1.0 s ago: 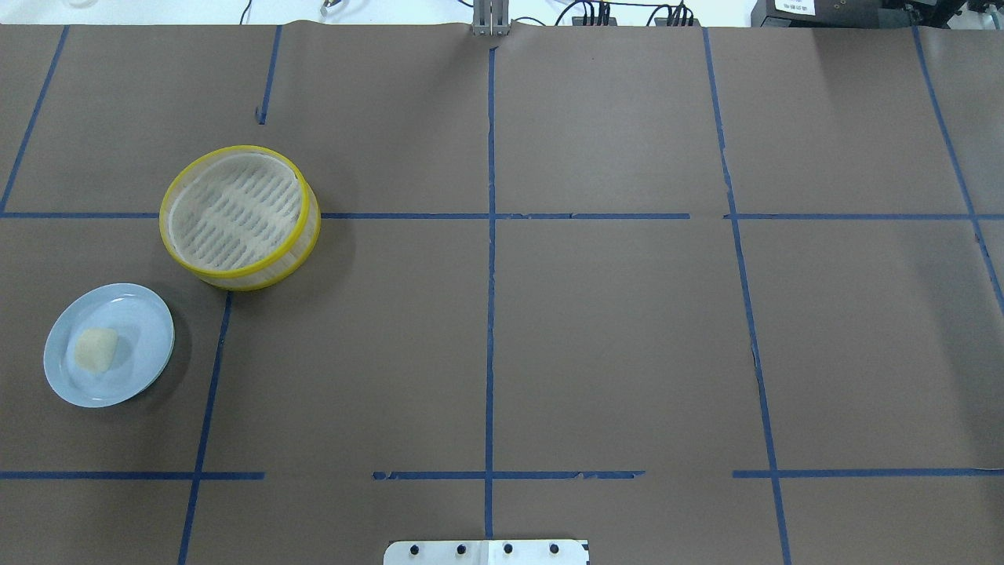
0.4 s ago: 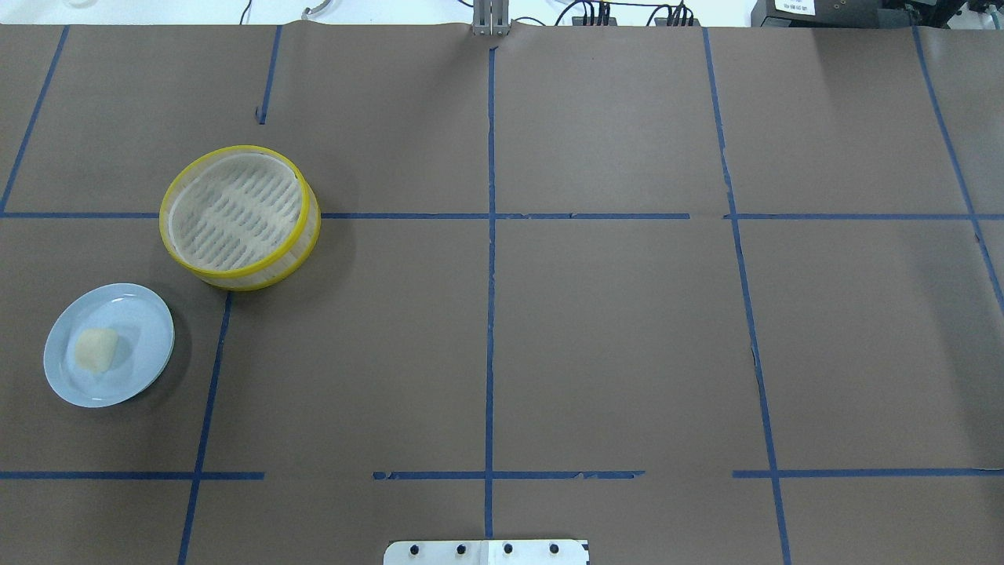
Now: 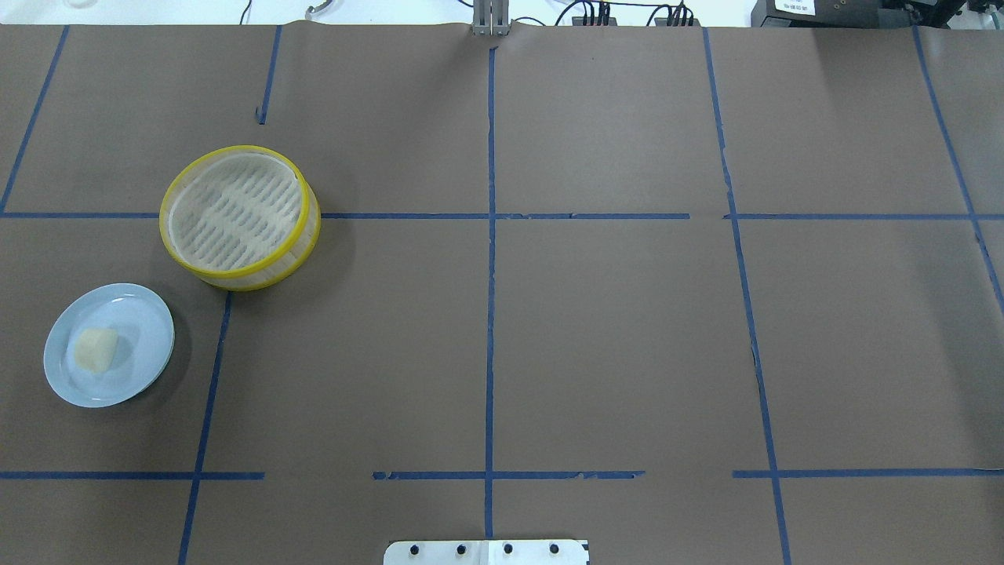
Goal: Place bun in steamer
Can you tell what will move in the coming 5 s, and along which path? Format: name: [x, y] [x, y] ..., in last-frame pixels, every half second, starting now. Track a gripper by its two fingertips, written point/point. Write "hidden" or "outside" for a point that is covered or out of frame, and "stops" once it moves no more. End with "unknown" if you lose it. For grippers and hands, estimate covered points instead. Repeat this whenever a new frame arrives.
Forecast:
white bun: [96, 348] [96, 348] [96, 348] [96, 348] [96, 348] [95, 349] [95, 352] [95, 349] [97, 339] [139, 254] [174, 199]
robot's left gripper: outside outside outside/[21, 257] [27, 305]/[80, 305] [59, 329]/[115, 330] [67, 341]/[121, 344] [75, 344]/[117, 347] [82, 347]/[114, 350] [93, 339]/[113, 340] [124, 246]/[144, 246] [188, 196]/[207, 196]

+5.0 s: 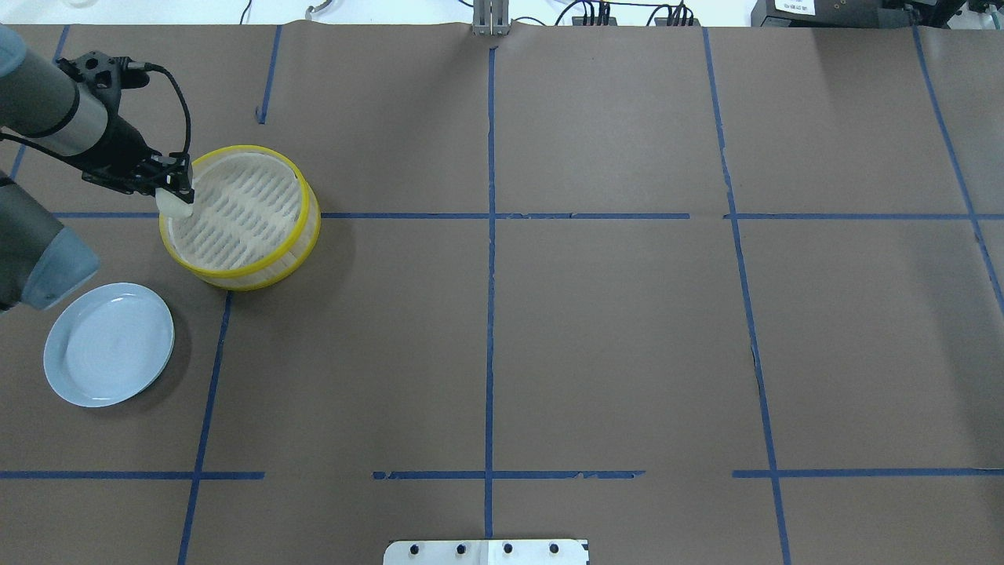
white bun: [174, 199] [223, 217] [228, 223] [230, 224] stops
robot's left gripper: [188, 196]/[207, 196] [220, 218]/[238, 218] [223, 223]/[242, 223] [227, 223]/[246, 223] [228, 224]/[249, 224] [220, 223]/[257, 223] [161, 163]/[219, 160] outside/[20, 147] outside outside outside

